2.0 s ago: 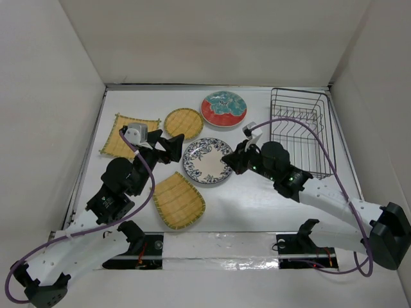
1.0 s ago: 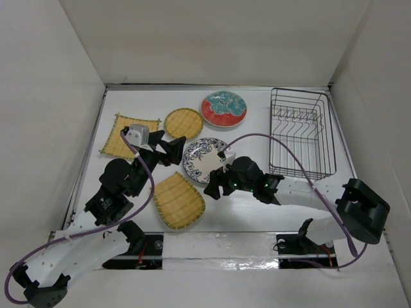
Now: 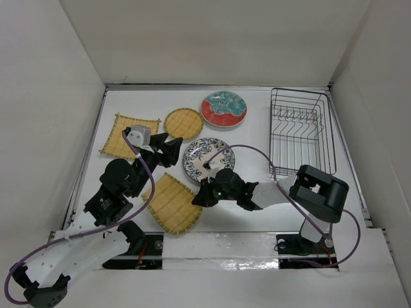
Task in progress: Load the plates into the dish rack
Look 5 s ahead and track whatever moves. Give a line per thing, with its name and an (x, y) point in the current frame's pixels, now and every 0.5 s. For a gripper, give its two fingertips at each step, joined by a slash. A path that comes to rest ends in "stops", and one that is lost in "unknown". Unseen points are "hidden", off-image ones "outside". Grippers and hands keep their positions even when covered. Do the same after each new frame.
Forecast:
fan-shaped bamboo plate: (173, 203) (185, 188) (258, 103) (340, 101) (338, 93) (330, 102) (322, 108) (317, 116) stops
robot's left gripper: (169, 133)/(180, 136) (158, 132)/(169, 135) (153, 132)/(165, 135) (165, 135)/(177, 143) (164, 138)/(176, 147) (161, 139)/(173, 149) (161, 139)/(173, 149) (161, 140)/(173, 149) (161, 140)/(173, 149) (161, 139)/(173, 148) (165, 138)/(165, 138)
robot's right gripper: (194, 201)/(194, 200) (191, 190)/(192, 189) (273, 114)/(275, 115) (346, 113)/(348, 114) (351, 102)/(353, 102) (343, 106)/(345, 106) (336, 111)/(338, 110) (327, 116)/(329, 116) (322, 114)/(334, 114) (318, 89)/(322, 89) (218, 119)/(223, 119)

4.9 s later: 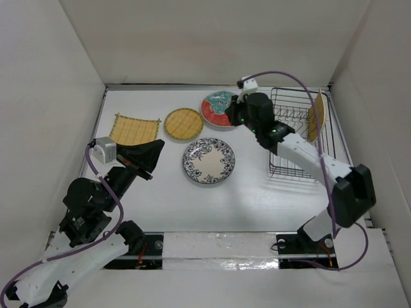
round bamboo plate: (184, 124) (184, 124) (183, 124) (182, 123) (177, 121) (176, 121) (177, 123) (176, 122) (182, 120) (211, 98) hidden
robot's right gripper: (228, 109)/(229, 109) (200, 133)/(211, 133) (197, 125)/(207, 127) (194, 128)/(201, 131) (189, 128)/(193, 131) (191, 130)/(192, 131) (190, 125)/(197, 131) (191, 128)/(193, 129) (195, 124)/(196, 124) (217, 100)/(218, 101) (313, 90)/(315, 91)

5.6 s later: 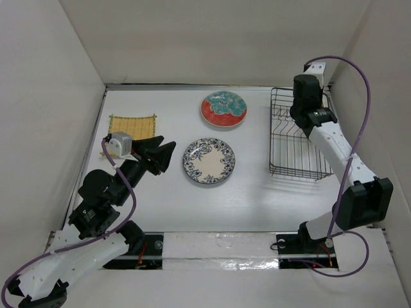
blue and white floral plate: (209, 160) (209, 160) (209, 160) (209, 160) (209, 160) (209, 160) (209, 160) (208, 161) (204, 162) (195, 167) (229, 128)
robot's left gripper: (166, 136)/(174, 140) (166, 136)/(175, 140) (166, 136)/(175, 140) (168, 136)/(176, 140) (170, 136)/(179, 140) (172, 136)/(181, 139) (176, 137)/(176, 137) (172, 135)/(180, 138) stops
robot's right gripper: (318, 101)/(320, 101) (325, 102)/(326, 102) (321, 103)/(322, 103) (319, 103)/(321, 103) (313, 114)/(315, 114) (311, 112)/(326, 117) (252, 118)/(252, 118) (225, 154)/(237, 151) (219, 152)/(225, 152) (213, 157)/(213, 157) (215, 135)/(215, 135)

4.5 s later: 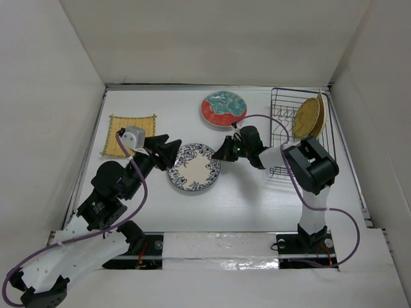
blue and white floral plate: (194, 167) (231, 125) (300, 87) (321, 97) (313, 97) (305, 107) (299, 114) stops
robot's right gripper: (213, 157)/(213, 157) (218, 132)/(218, 132) (327, 87)/(327, 88) (345, 95)/(345, 95) (336, 87)/(336, 87) (324, 94)/(324, 94) (314, 104)/(314, 104) (307, 98)/(324, 101) (254, 94)/(254, 94) (232, 114)/(245, 126) (237, 118)/(245, 130)

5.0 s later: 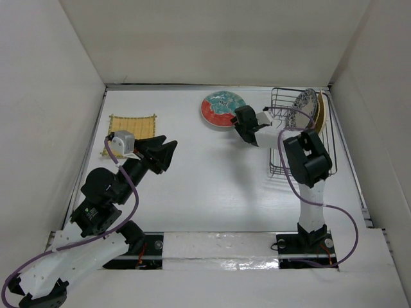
red and teal plate: (223, 108) (223, 108) (218, 110) (228, 116) (293, 94) (307, 95) (302, 105) (294, 112) stops
robot's left gripper: (168, 136)/(176, 139) (168, 136)/(176, 139) (167, 136)/(175, 139) (167, 135)/(175, 139) (167, 135)/(176, 139) (168, 135)/(176, 139) (168, 135)/(176, 139) (168, 135)/(176, 139) (168, 135)/(177, 139) (171, 136)/(171, 136) (164, 136)/(165, 136)
robot's right gripper: (237, 119)/(245, 130) (235, 119)/(238, 124) (233, 116)/(233, 117) (243, 117)/(244, 117) (323, 90)/(324, 91) (321, 85)/(322, 85) (317, 90)/(318, 89) (307, 99)/(308, 99) (301, 99)/(312, 100) (280, 83)/(280, 83) (174, 134)/(177, 134)

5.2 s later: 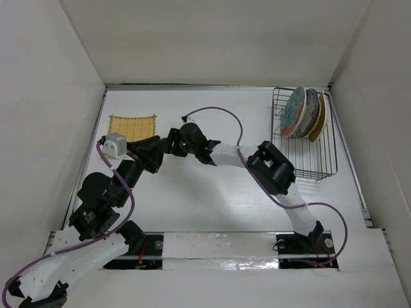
square bamboo plate: (129, 137) (129, 137) (129, 137) (129, 137) (129, 136) (132, 134) (151, 118) (214, 95) (283, 99) (292, 115) (301, 109)
robot's left gripper: (162, 135)/(166, 136) (159, 136)/(165, 138) (159, 136)/(165, 138) (158, 136)/(165, 138) (158, 136)/(164, 138) (158, 136)/(164, 138) (154, 136)/(160, 138) (153, 136)/(160, 138) (158, 137)/(164, 140) stops
robot's right gripper: (160, 148)/(169, 149) (152, 147)/(160, 152) (145, 144)/(152, 150) (141, 153)/(146, 157) (144, 150)/(148, 154) (149, 150)/(150, 151) (164, 134)/(165, 135) (238, 95)/(240, 95) (313, 90)/(315, 92) (317, 85)/(319, 85) (327, 59)/(330, 60)

